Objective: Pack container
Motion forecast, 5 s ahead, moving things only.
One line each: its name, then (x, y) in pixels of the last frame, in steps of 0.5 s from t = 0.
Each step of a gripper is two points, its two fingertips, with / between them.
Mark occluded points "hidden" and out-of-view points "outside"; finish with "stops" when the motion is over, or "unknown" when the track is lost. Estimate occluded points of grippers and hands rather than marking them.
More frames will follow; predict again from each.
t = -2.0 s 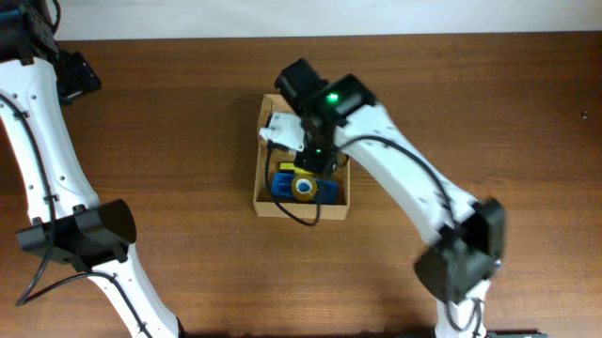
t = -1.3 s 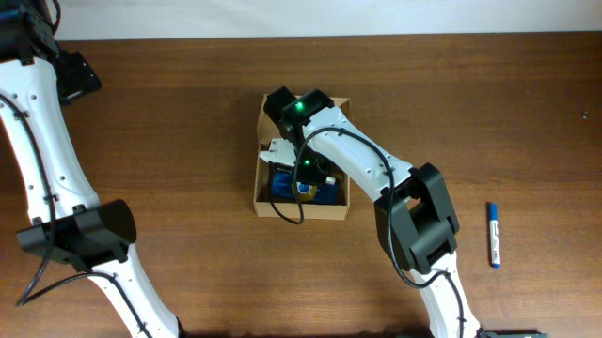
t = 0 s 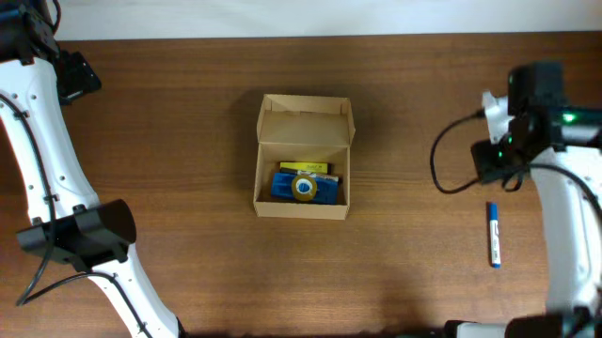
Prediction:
blue and white marker: (494, 235) (494, 235) (493, 235) (488, 234) hidden hidden hidden (295, 179) hidden (294, 173) (294, 173)
robot's right gripper: (481, 173)/(511, 168) (477, 220)/(503, 224) (473, 228)/(499, 232) (486, 231)/(491, 231) (482, 214)/(482, 214) (442, 73)/(442, 73) (316, 124)/(316, 124) (293, 175)/(293, 175) (295, 187)/(297, 169) (301, 163)/(308, 137) (397, 97)/(406, 91)

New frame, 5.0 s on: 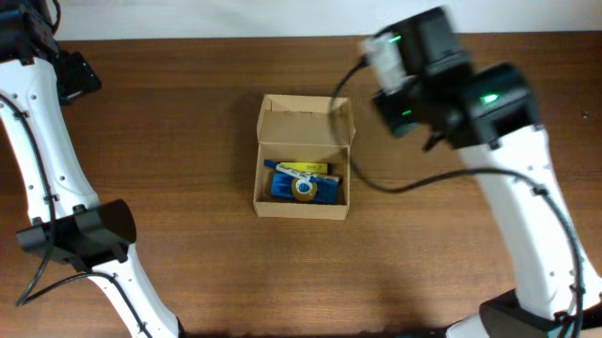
robot's left gripper: (27, 116)/(82, 92) (65, 95)/(111, 66) (142, 75)/(142, 75) (224, 95)/(224, 95) (255, 107)/(255, 107) (261, 110)/(261, 110) (263, 104)/(263, 104) (270, 100)/(270, 100) (272, 98)/(272, 98) (268, 89)/(268, 89) (286, 97)/(286, 97)
robot's right gripper: (397, 97)/(406, 91) (451, 107)/(451, 108) (399, 116)/(399, 116) (376, 127)/(376, 127) (354, 137)/(354, 137) (353, 135)/(353, 135) (347, 126)/(347, 126) (343, 121)/(343, 121) (343, 113)/(343, 113) (352, 110)/(352, 110) (357, 105)/(357, 105)

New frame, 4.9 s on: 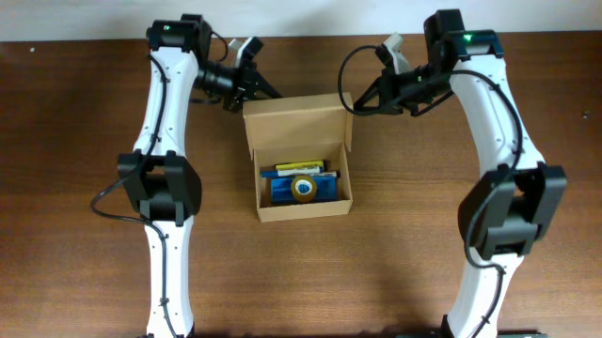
cardboard box with lid: (299, 157) (299, 160) (293, 171) (295, 174) (296, 178) stops
robot's left gripper: (283, 97)/(283, 97) (284, 98)/(284, 98) (290, 122)/(290, 122) (278, 159)/(278, 159) (255, 184)/(255, 184) (257, 198)/(257, 198) (253, 177)/(253, 177) (161, 68)/(167, 67) (51, 23)/(124, 12) (53, 42)/(126, 30) (67, 83)/(137, 71)
robot's right gripper: (356, 106)/(356, 106) (351, 116)/(351, 116) (346, 120)/(346, 120) (346, 142)/(346, 142) (333, 161)/(333, 161) (339, 191)/(339, 191) (341, 177)/(341, 177) (419, 41)/(419, 41) outside (500, 11)/outside (492, 34)/(578, 18)

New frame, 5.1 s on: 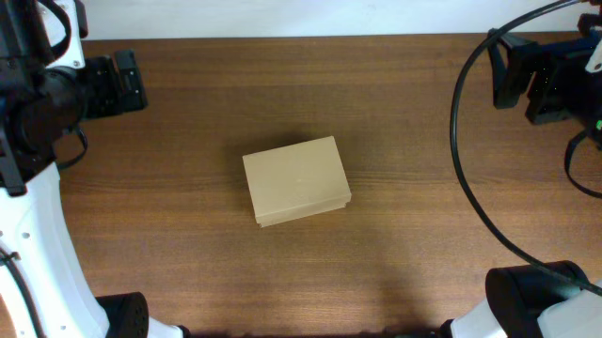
robot's left gripper: (68, 86)/(138, 75) (69, 90)/(139, 79) (69, 90)/(139, 79) (69, 90)/(139, 79) (69, 90)/(139, 79) (69, 90)/(139, 79) (70, 90)/(139, 79) (71, 92)/(140, 81) (62, 177)/(137, 165) (58, 201)/(132, 186) (119, 197)/(178, 189)
robot's right gripper: (491, 36)/(577, 20) (506, 39)/(597, 23) (553, 113)/outside (464, 196)/(527, 198) (445, 213)/(499, 216) (442, 216)/(494, 219) (438, 219)/(489, 222) stops

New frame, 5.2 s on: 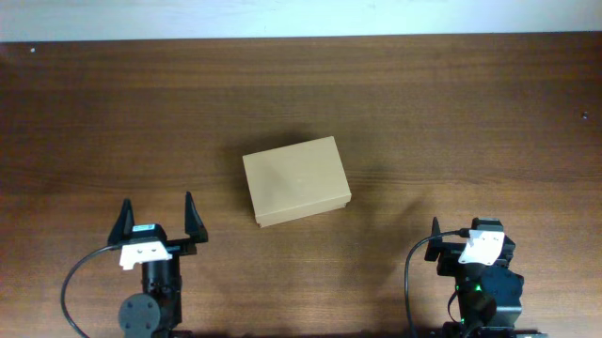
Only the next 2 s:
robot's left gripper: (130, 201)/(186, 194) (145, 214)/(196, 208) stops

